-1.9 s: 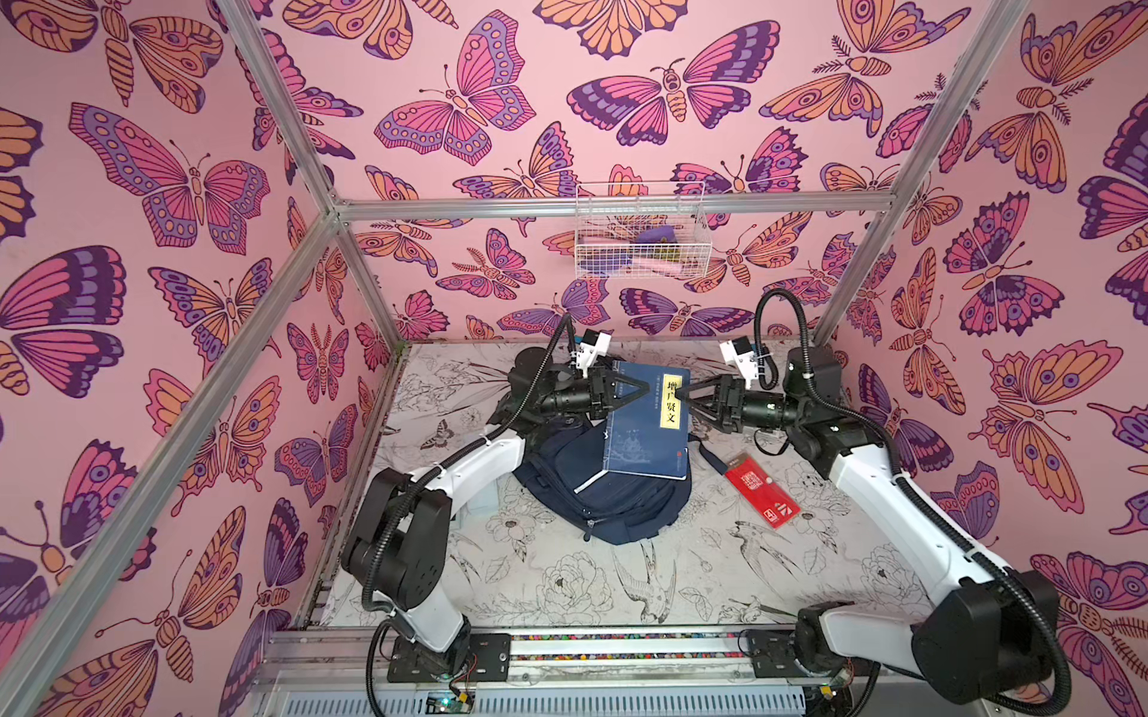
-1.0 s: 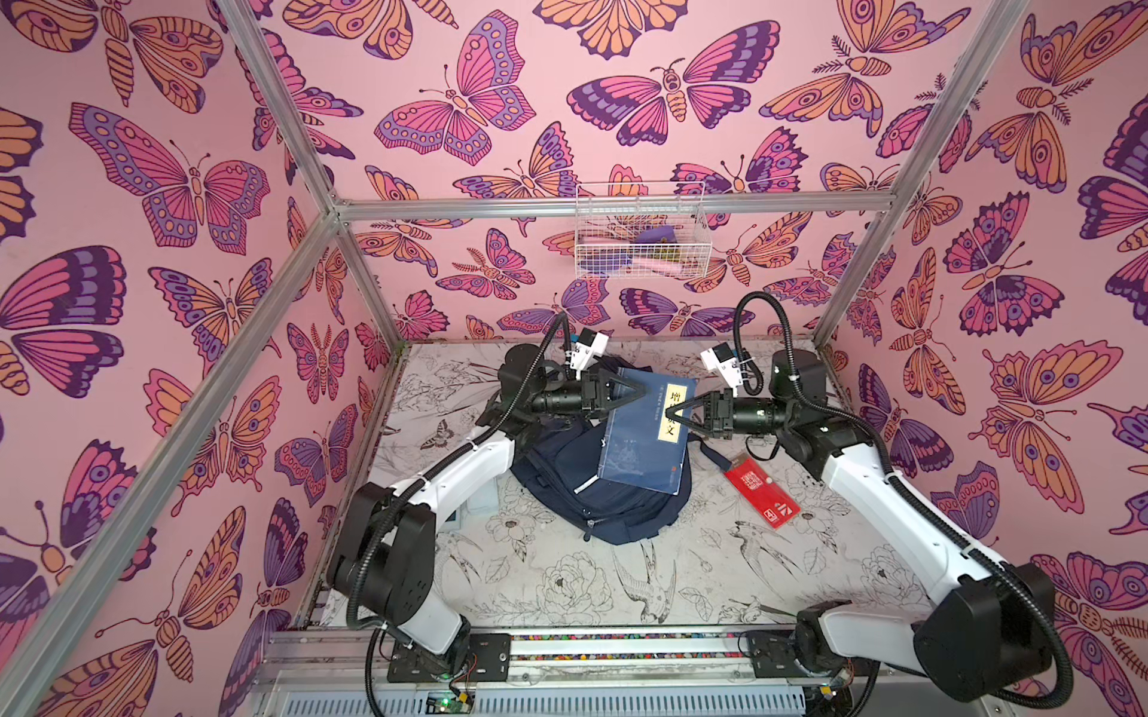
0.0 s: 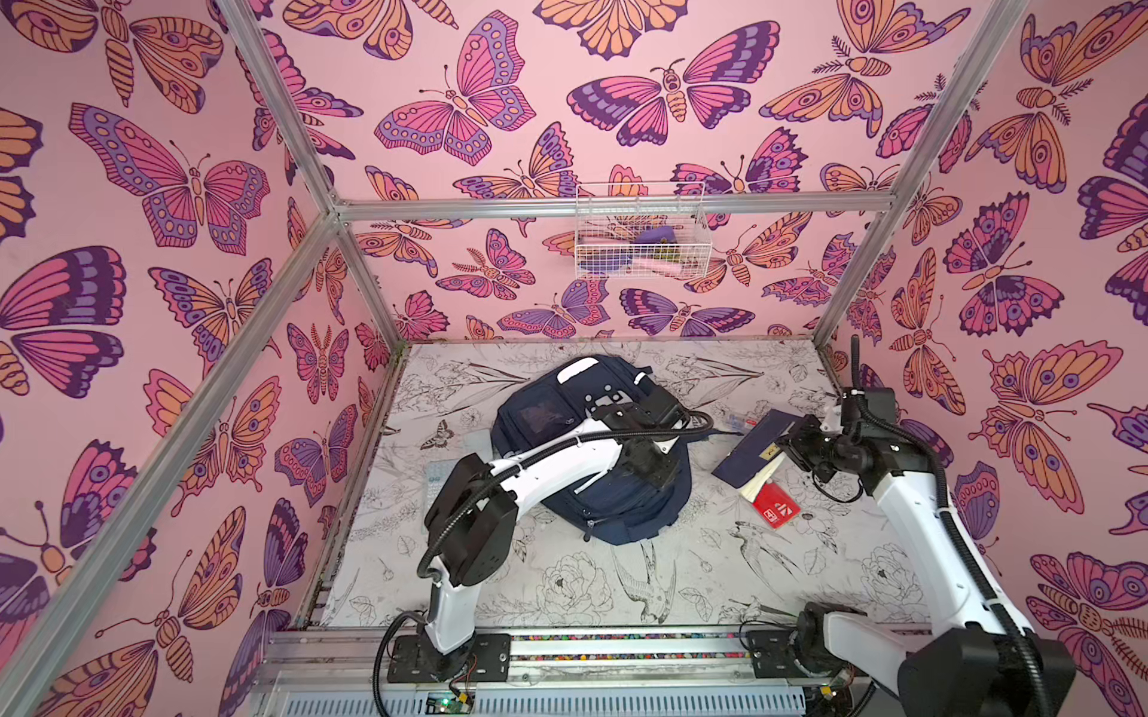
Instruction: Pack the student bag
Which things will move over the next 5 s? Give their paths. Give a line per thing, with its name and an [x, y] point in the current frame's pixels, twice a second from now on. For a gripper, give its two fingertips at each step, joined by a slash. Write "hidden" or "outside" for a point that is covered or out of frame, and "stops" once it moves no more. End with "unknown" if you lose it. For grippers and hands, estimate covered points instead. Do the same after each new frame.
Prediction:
blue book with yellow label: [759, 454] [759, 454] [759, 454] [749, 448] [722, 437] [681, 446] [657, 452] hidden hidden hidden hidden
robot's left gripper: [656, 470]/[673, 480] [655, 484]/[665, 492] [652, 482]/[658, 487] [651, 465]/[652, 466] [631, 422]/[633, 423] [634, 422]/[635, 423] [634, 420]/[636, 420] [637, 425]/[638, 425] [636, 429]/[637, 429] [643, 436]/[644, 437] [638, 440]/[649, 440]
robot's right gripper: [777, 437]/[779, 440] [778, 438]/[780, 441] [777, 439]/[779, 442] [775, 435]/[777, 438] [730, 427]/[732, 429] [690, 444]/[691, 446] [650, 438]/[652, 440] [619, 443]/[620, 445] [639, 451]/[653, 463] [666, 466]/[683, 473] [635, 496]/[659, 495]

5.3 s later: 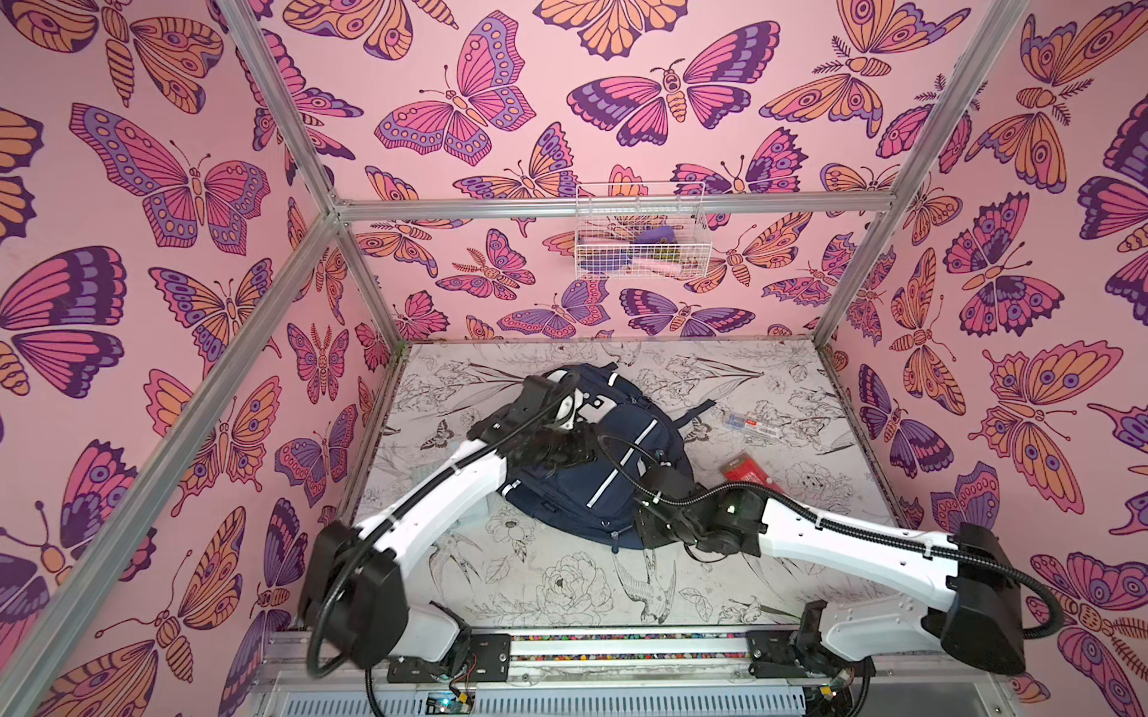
robot's left gripper: [592, 454]/[614, 448] [563, 518]/[589, 503] [570, 528]/[592, 508] [572, 528]/[592, 508] [571, 534]/[592, 512] [581, 536]/[600, 512] [596, 515]/[597, 514] [583, 504]/[586, 502] [539, 488]/[542, 485] [541, 504]/[562, 478] [567, 524]/[587, 501]
robot's right gripper: [630, 520]/[654, 514] [608, 554]/[631, 547] [607, 553]/[622, 550] [609, 548]/[616, 547] [618, 545]/[620, 545] [617, 543]/[618, 543] [634, 543]/[636, 543] [675, 519]/[677, 519] [648, 519]/[649, 518] [609, 525]/[610, 524] [602, 523]/[604, 522]

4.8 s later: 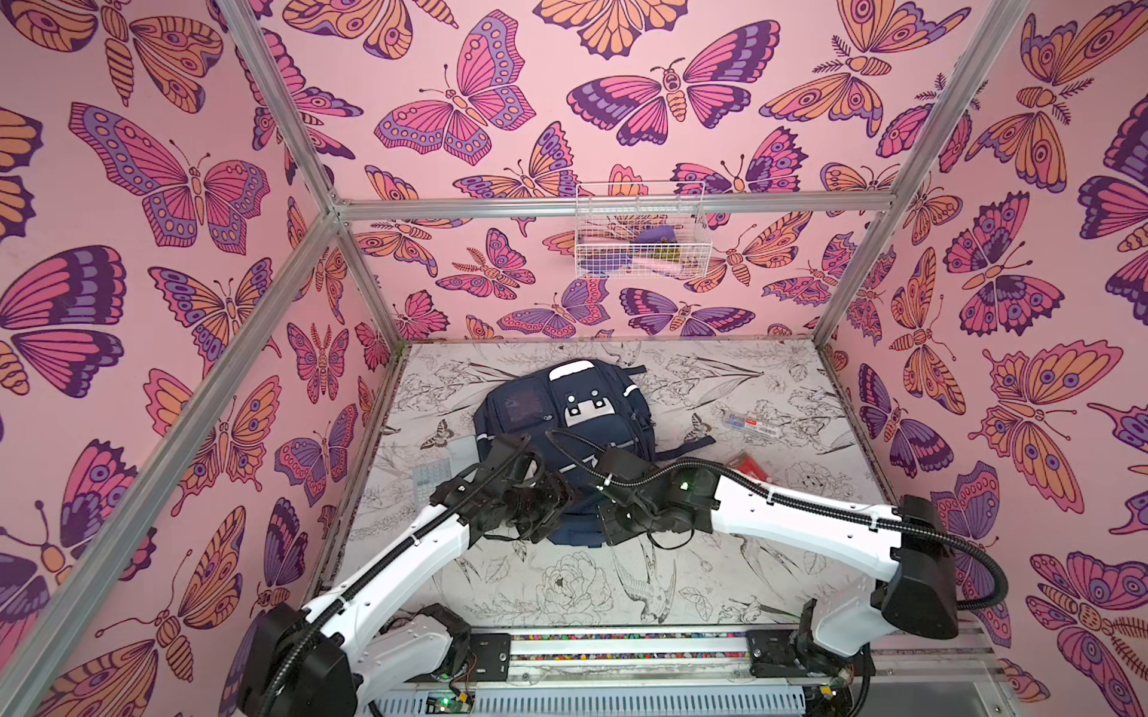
robot's left gripper: [561, 522]/[583, 497] [575, 522]/[587, 508] [573, 532]/[592, 506] [587, 517]/[588, 515] [585, 507]/[586, 506] [568, 511]/[569, 511] [562, 519]/[563, 518] [561, 521]/[562, 520] [562, 522]/[563, 521] [556, 539]/[574, 525] [553, 507]/[581, 494]
robot's right gripper: [602, 522]/[604, 521] [607, 524]/[609, 523] [608, 518]/[609, 518] [607, 517]/[608, 516] [642, 493]/[643, 493] [674, 458]/[676, 458] [665, 451]/[667, 451] [669, 451]/[670, 451] [681, 462]/[683, 462] [693, 462]/[720, 470] [630, 478]/[651, 482]

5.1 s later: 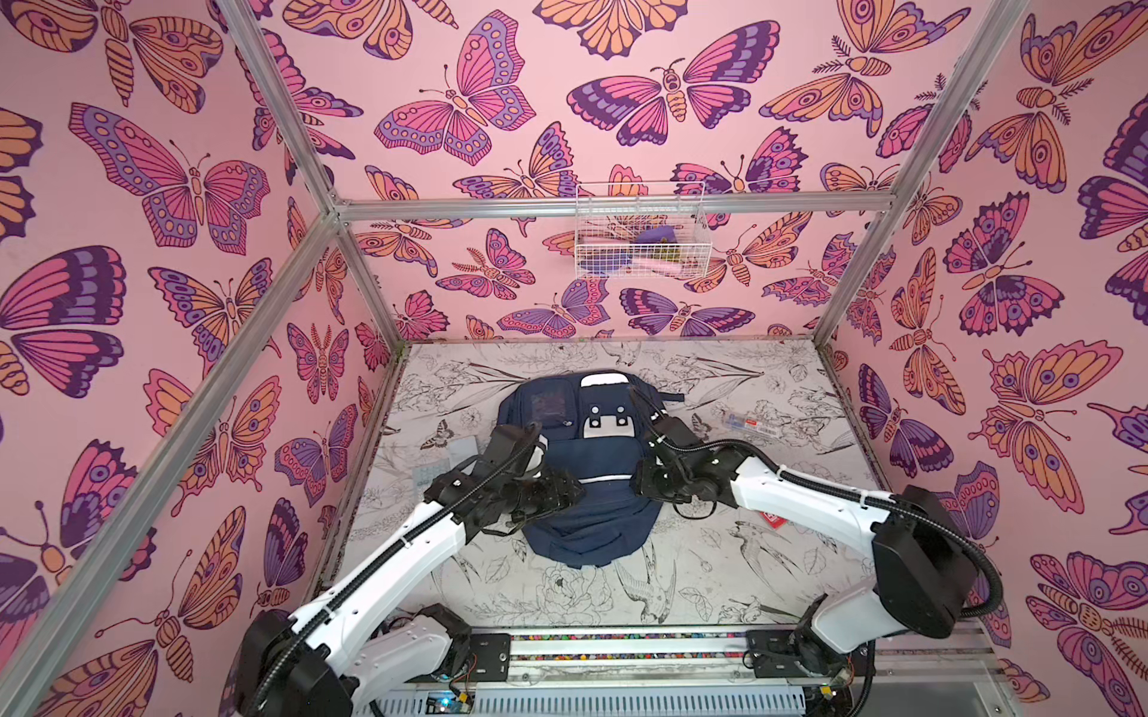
robot's left gripper: [555, 503]/[585, 492] [566, 489]/[609, 495] [587, 479]/[614, 488] [591, 481]/[618, 493] [595, 478]/[625, 491] [595, 487]/[620, 497] [602, 480]/[605, 482] [602, 485]/[604, 487] [597, 482]/[599, 483] stops
robot's right gripper: [628, 481]/[648, 485] [629, 478]/[631, 478] [622, 471]/[624, 472] [626, 472]/[628, 473] [632, 470]/[634, 471] [631, 468]/[633, 469] [634, 448]/[651, 457] [645, 418]/[659, 428] [640, 431]/[648, 441] [644, 437]/[647, 442] [651, 445]/[651, 446]

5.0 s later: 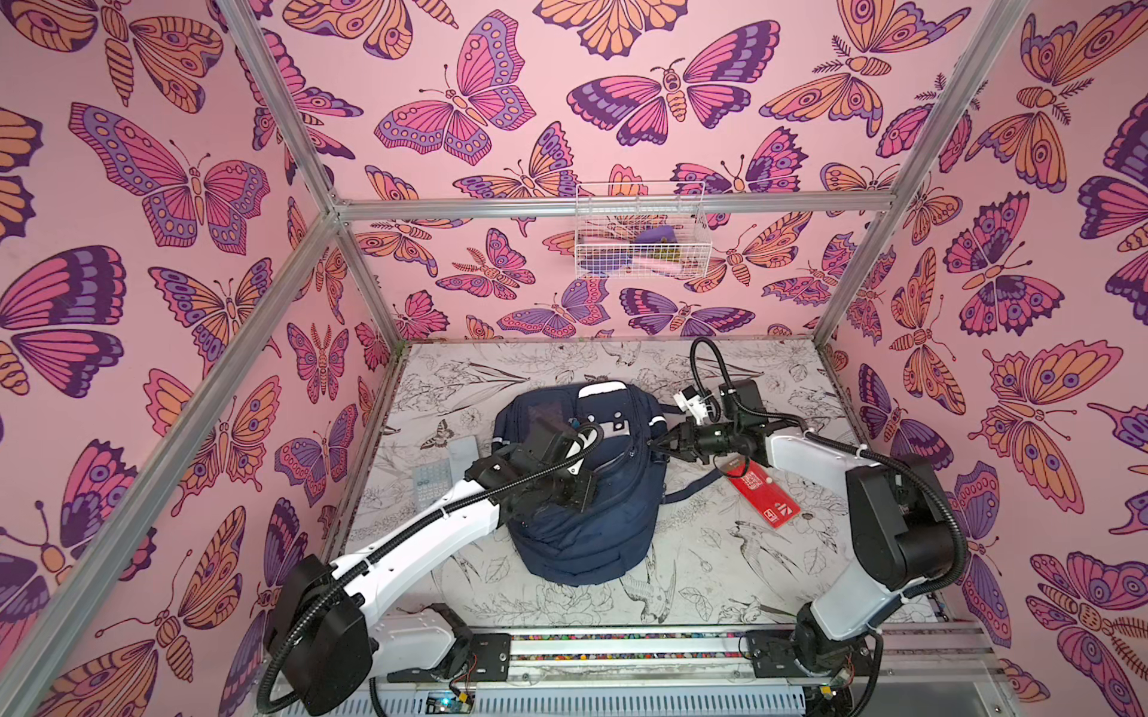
navy backpack: [581, 480] [592, 480] [587, 480] [585, 479] [586, 477] [586, 474] [588, 474] [590, 475] [593, 472] [592, 460] [599, 462]
robot's left gripper: [592, 486]/[594, 487] [596, 489]/[598, 489] [588, 498]/[590, 498] [589, 489]/[591, 489] [587, 491]/[589, 491] [570, 487]/[600, 484] [565, 483]/[596, 487] [584, 490]/[594, 493] [598, 468]/[599, 468] [598, 449]/[599, 448] [604, 426]/[605, 426]
robot's right gripper: [651, 445]/[651, 446] [660, 453]/[661, 453] [619, 489]/[621, 489] [620, 500]/[622, 500] [582, 521]/[584, 521] [608, 521]/[610, 520] [613, 523]/[615, 523] [625, 520]/[627, 519] [606, 509]/[607, 509] [571, 500]/[572, 500] [588, 507]/[590, 507]

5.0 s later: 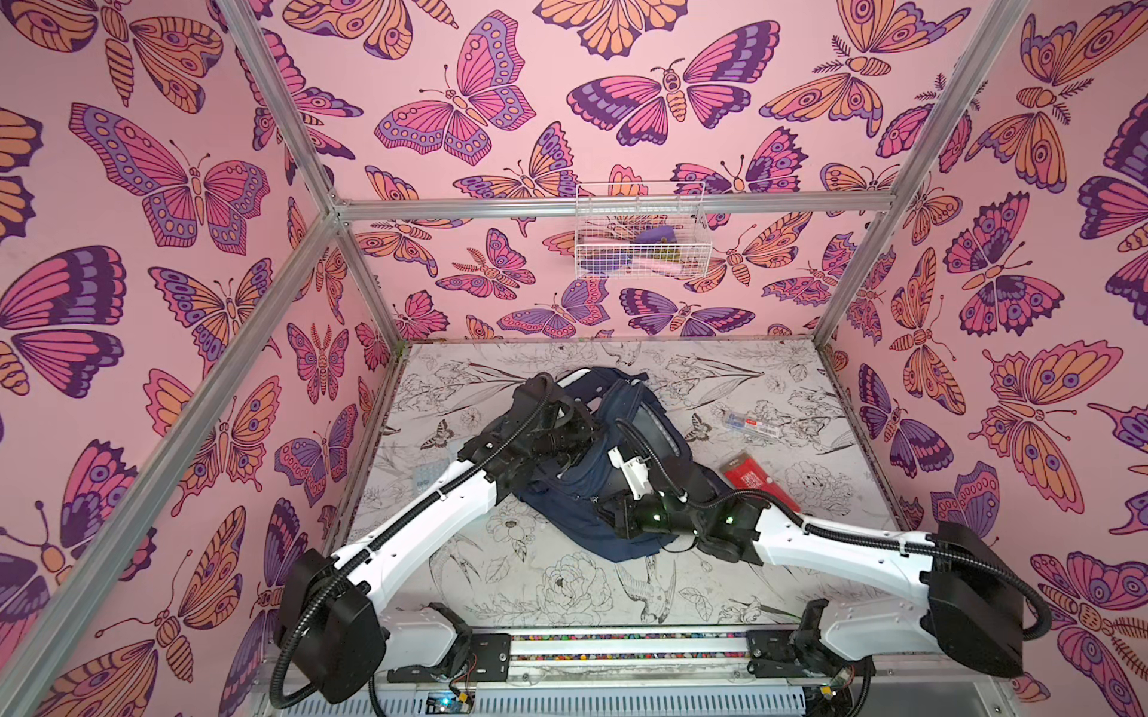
light blue pencil pouch: [466, 477] [466, 477] [466, 477] hidden hidden hidden hidden [526, 405] [582, 414] [623, 432] [627, 437]
robot's left gripper: [606, 426]/[606, 425] [608, 416]/[608, 415] [602, 478]/[625, 461] [462, 501]/[506, 477] [455, 525]/[496, 497] [467, 516]/[500, 493] [472, 518]/[497, 501] [487, 490]/[514, 475] [571, 467]/[601, 469] [593, 481]/[624, 491] [594, 482]/[624, 493]
robot's right gripper: [591, 509]/[592, 508] [575, 504]/[583, 501] [647, 499]/[672, 494] [649, 488]/[679, 483] [657, 485]/[685, 481] [659, 486]/[686, 483] [662, 487]/[678, 485] [673, 475]/[687, 475] [640, 432]/[660, 434] [646, 414]/[670, 423] [641, 415]/[650, 421]

